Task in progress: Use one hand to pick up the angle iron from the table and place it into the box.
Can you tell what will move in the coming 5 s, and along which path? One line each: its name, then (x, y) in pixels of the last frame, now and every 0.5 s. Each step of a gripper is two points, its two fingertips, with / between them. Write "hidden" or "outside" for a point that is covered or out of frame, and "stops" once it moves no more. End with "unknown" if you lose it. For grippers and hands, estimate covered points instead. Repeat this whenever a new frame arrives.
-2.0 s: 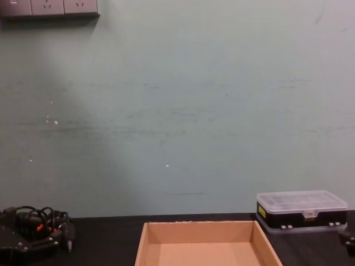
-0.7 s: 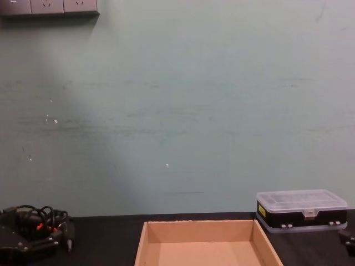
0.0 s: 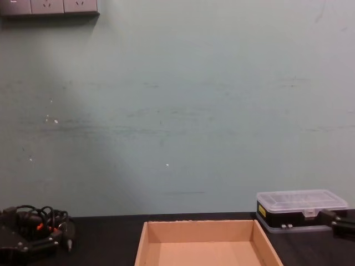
silver angle bracket: hidden hidden hidden hidden hidden hidden hidden hidden hidden (282, 243) (233, 225)
right gripper: (323, 217)/(354, 196) outside outside outside outside outside outside outside outside (259, 247)/(286, 233) (220, 229)/(239, 218)

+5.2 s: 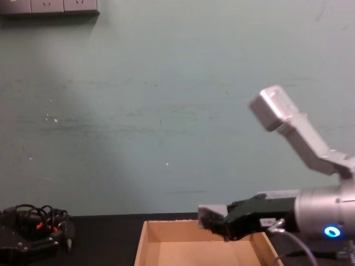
silver angle bracket: (214, 217) (209, 239) (210, 246) (211, 253) (211, 258) stops
right gripper: (204, 221)/(220, 212) (202, 244)/(216, 234) (197, 247)/(219, 231) (192, 249)/(221, 229) (186, 228)/(220, 205) (225, 239)/(251, 204) outside outside outside outside outside

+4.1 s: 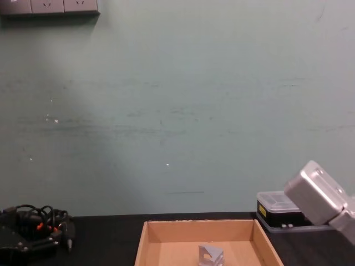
silver angle bracket: hidden hidden hidden hidden (242, 265) (252, 233) (252, 209) (240, 218) (237, 237) (235, 246) (232, 247)
right gripper: outside outside outside outside (225, 265)/(250, 265) (229, 233)/(250, 227) (225, 209)/(243, 199) (216, 219)/(233, 209) (211, 228)/(231, 216) (207, 230)/(235, 214) (199, 214)/(233, 196)

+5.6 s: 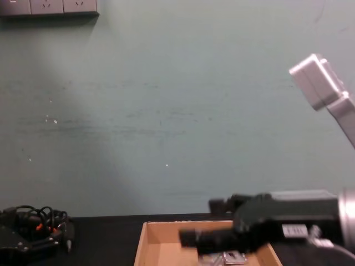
right gripper: (184, 238)/(213, 207) outside outside outside outside outside outside outside outside outside (168, 241)/(186, 230)

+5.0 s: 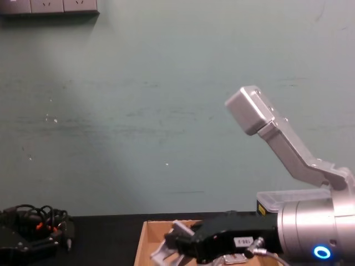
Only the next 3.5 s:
silver angle bracket: (175, 246) (178, 252) (181, 257) (183, 259) stops
right gripper: (168, 241)/(186, 230) (171, 242)/(189, 232) (174, 244)/(192, 233) (175, 237)/(198, 223) (174, 223)/(206, 205) (229, 212)/(270, 192) (288, 212)/(335, 192) (295, 219)/(342, 199)

